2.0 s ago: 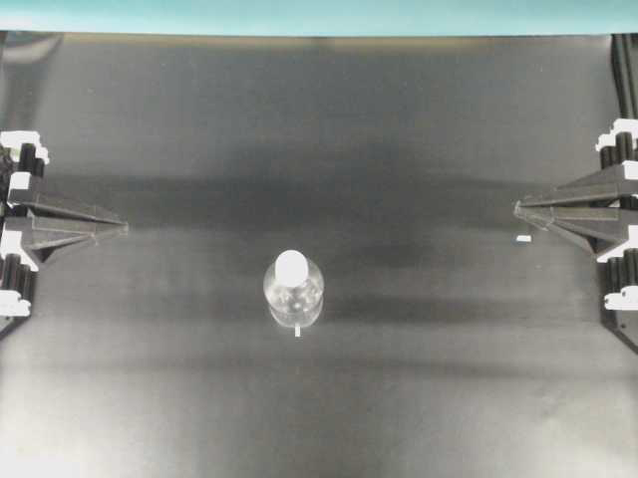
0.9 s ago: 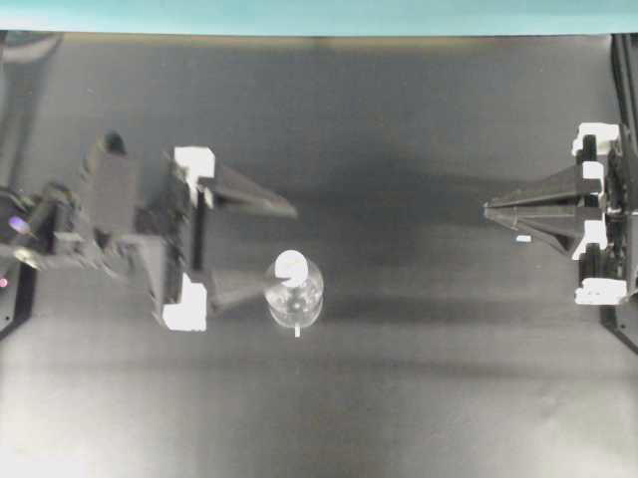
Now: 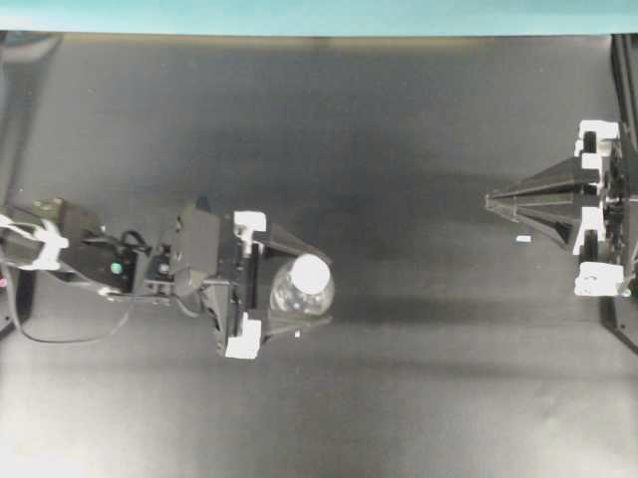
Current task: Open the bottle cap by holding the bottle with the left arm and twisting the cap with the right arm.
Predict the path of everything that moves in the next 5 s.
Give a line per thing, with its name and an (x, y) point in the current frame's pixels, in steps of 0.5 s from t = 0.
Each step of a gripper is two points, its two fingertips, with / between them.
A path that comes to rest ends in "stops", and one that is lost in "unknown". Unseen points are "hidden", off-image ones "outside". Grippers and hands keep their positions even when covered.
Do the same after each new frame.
clear plastic bottle with white cap: (302, 287) (288, 285) (288, 289) stops
robot's left gripper: (342, 223)/(339, 288) (329, 234)/(327, 296) (327, 238)/(324, 295) (328, 238)/(324, 296) (325, 239)/(322, 296) (322, 239)/(319, 296) stops
robot's right gripper: (518, 182)/(518, 172) (518, 186)/(518, 176) (519, 192)/(519, 182) (475, 220)/(479, 200) (347, 265)/(389, 208) (272, 273)/(328, 225) (273, 273)/(320, 233) (285, 274)/(311, 245) (293, 278)/(295, 240) (309, 279)/(287, 245) (307, 278)/(283, 245)

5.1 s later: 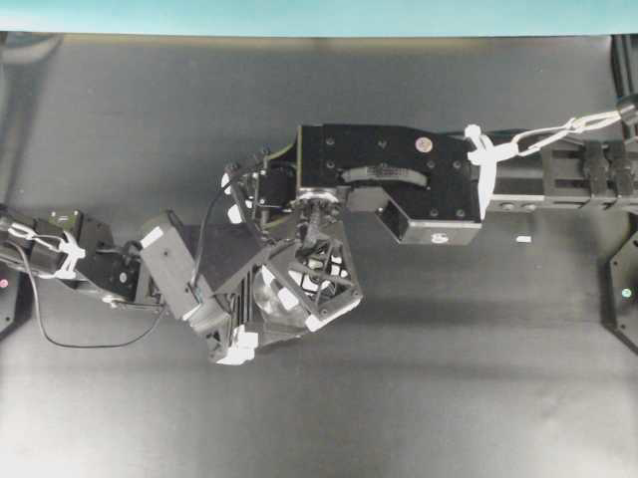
robot's right gripper: (306, 277)/(282, 245) (311, 288)/(270, 228) (287, 294)/(283, 212) (262, 282)/(314, 216) (273, 288)/(321, 228) (287, 274)/(312, 243) (293, 277)/(307, 240) (302, 281)/(292, 243) (316, 279)/(291, 249) (324, 281)/(297, 252) (327, 282)/(302, 251)

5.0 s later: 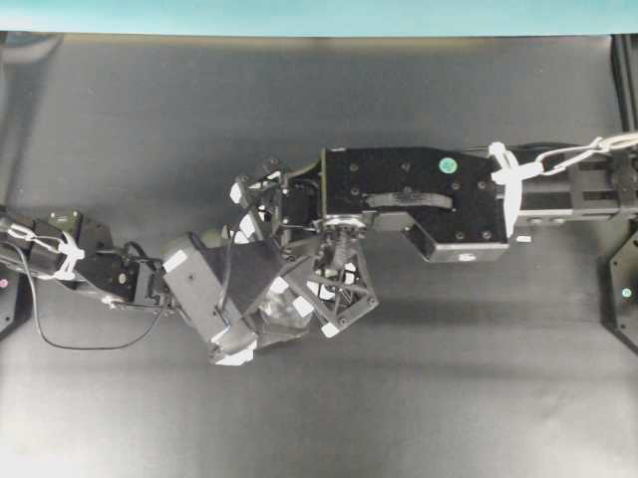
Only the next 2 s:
robot's right gripper: (327, 282)/(301, 251) (348, 288)/(312, 228) (380, 279)/(363, 203) (414, 286)/(402, 208) (440, 280)/(428, 202)

